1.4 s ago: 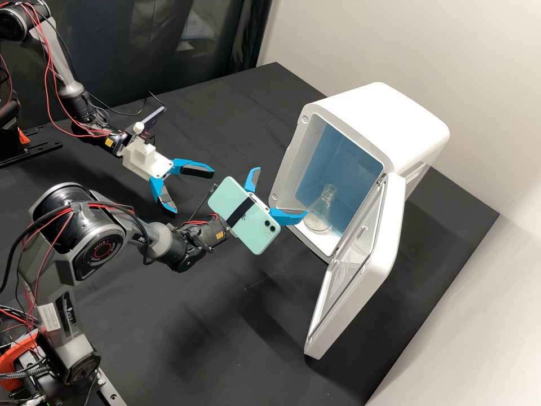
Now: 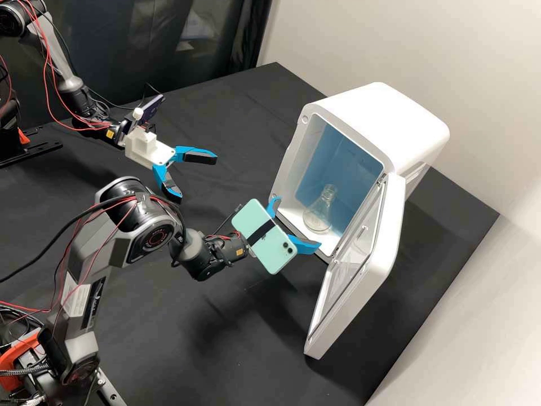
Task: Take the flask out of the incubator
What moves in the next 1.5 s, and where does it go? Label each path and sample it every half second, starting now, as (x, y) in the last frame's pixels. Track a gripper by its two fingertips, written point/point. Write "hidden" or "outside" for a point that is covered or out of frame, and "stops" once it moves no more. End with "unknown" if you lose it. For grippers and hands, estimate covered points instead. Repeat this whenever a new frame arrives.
right gripper: (280, 197)/(320, 245) (287, 189)/(327, 233) (296, 188)/(335, 228) (304, 193)/(342, 233)

